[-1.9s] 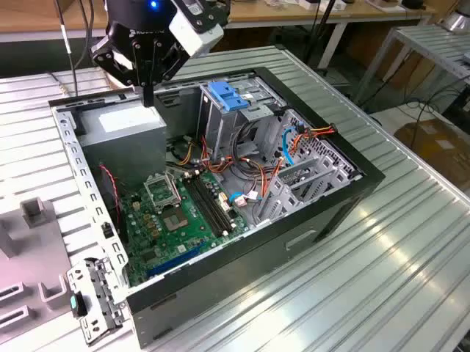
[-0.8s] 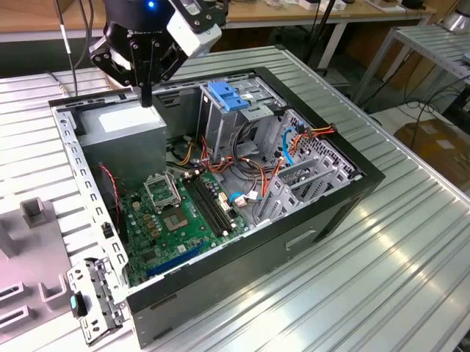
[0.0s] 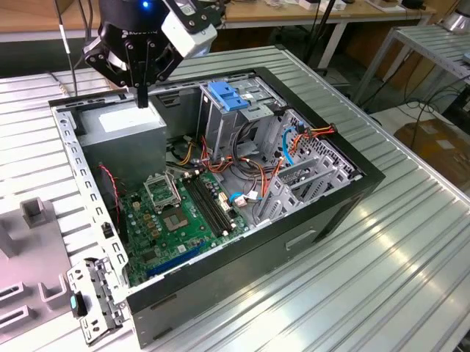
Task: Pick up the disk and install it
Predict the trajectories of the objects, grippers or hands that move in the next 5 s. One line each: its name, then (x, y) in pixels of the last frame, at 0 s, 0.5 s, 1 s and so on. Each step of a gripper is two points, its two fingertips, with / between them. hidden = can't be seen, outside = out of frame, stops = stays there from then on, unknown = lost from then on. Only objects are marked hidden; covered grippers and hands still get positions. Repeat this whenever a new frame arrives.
gripper: (144, 107)/(144, 108) (143, 108)/(142, 108) (141, 108)/(141, 108) (138, 109)/(138, 109) (136, 109)/(135, 109) (133, 110)/(132, 110) (130, 111)/(130, 111) (127, 111)/(127, 111) (125, 112)/(124, 112) (122, 112)/(122, 112) (119, 113)/(119, 113)

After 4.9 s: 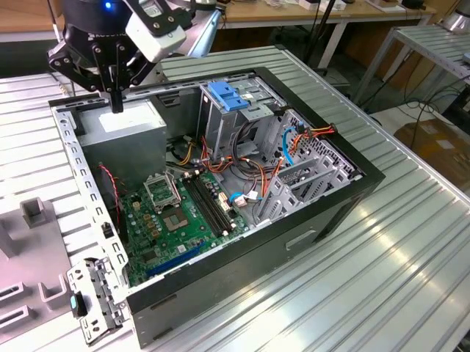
gripper: (120, 113)/(119, 113) (116, 114)/(116, 114) (111, 114)/(111, 115) (104, 116)/(104, 116) (100, 116)/(100, 116) (94, 117)/(94, 117) (89, 118)/(88, 118) (82, 118)/(81, 118) (72, 116)/(71, 117) stops

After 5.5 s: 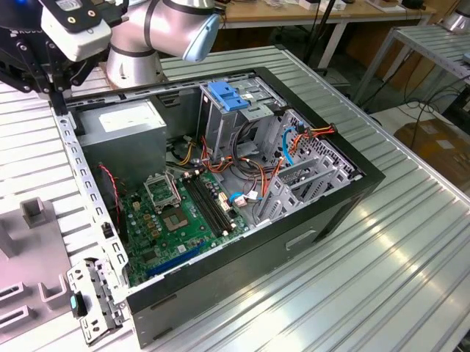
gripper: (64, 116)/(64, 116) (57, 115)/(57, 115) (50, 114)/(49, 114) (36, 114)/(35, 114) (27, 114)/(26, 114) (11, 114)/(10, 114) outside outside outside outside outside

